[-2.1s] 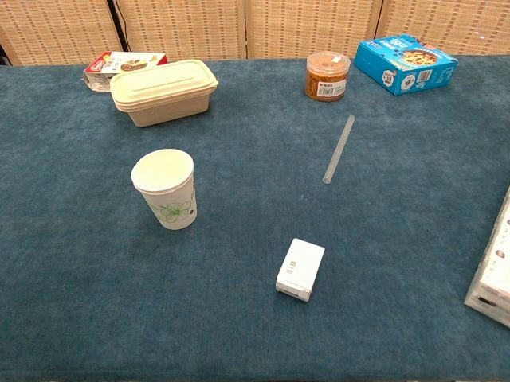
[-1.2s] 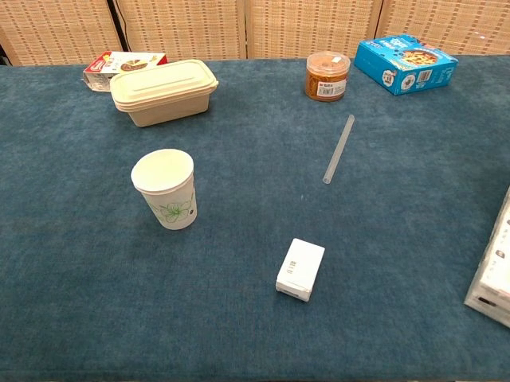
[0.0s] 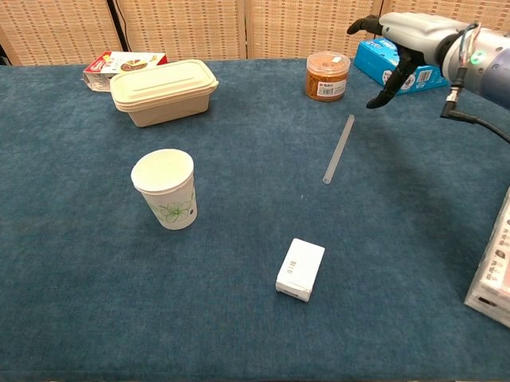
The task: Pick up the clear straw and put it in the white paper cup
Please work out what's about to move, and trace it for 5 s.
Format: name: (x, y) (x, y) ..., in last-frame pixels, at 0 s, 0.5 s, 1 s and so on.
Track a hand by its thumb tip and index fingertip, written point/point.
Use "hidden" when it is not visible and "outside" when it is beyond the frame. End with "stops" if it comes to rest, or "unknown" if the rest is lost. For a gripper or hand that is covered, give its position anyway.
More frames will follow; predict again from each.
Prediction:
clear plastic straw: (339, 149) (339, 149) (339, 149) (339, 149) (339, 149) (340, 149) (351, 155) (365, 164) (371, 167) stops
five-fingered robot hand: (368, 106)/(349, 32) (348, 91)/(336, 18) (326, 119)/(301, 56) (336, 95)/(316, 100) (342, 103)/(328, 113) (357, 108)/(350, 118) (378, 118)/(376, 130) (404, 131)/(394, 132) (420, 142)/(383, 119) (393, 170)/(352, 140) (379, 181)/(345, 157)

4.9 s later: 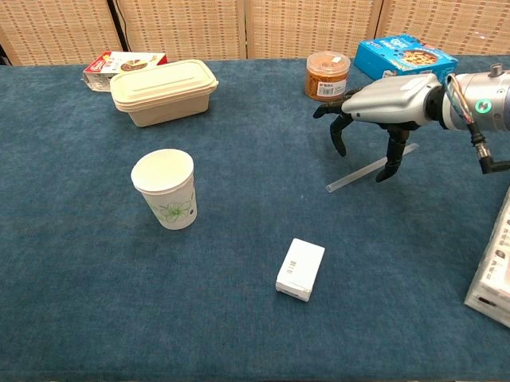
clear plastic straw: (372, 168) (372, 168) (372, 168) (372, 168) (373, 166) (378, 145) (367, 106) (312, 75) (213, 48) (155, 56) (143, 63)
five-fingered robot hand: (379, 179)/(343, 154) (378, 184)/(351, 163) (374, 180)/(359, 166) (370, 179)/(360, 169) (369, 176)/(363, 168) (373, 152)/(368, 141) (362, 112)/(360, 96) (301, 68)/(303, 49) (194, 33)/(204, 19) (134, 27)/(148, 16) (127, 53)/(141, 44)

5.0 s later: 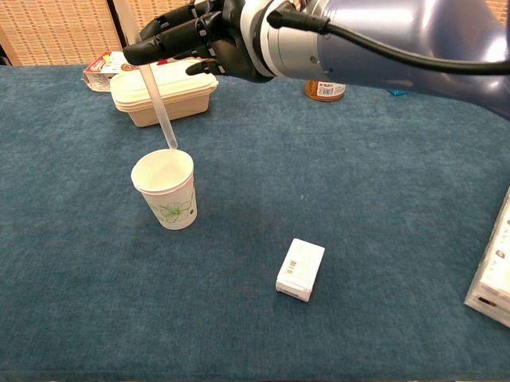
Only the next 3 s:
clear plastic straw: (143, 63) (146, 82) (150, 96) (158, 118) (165, 140) (147, 144) (147, 144)
five-fingered robot hand: (127, 53)/(141, 44) (131, 78)/(145, 67) (138, 97)/(151, 86) (149, 121)/(158, 107) (155, 147)/(146, 119) (159, 98)/(151, 31) (339, 64)/(351, 0)

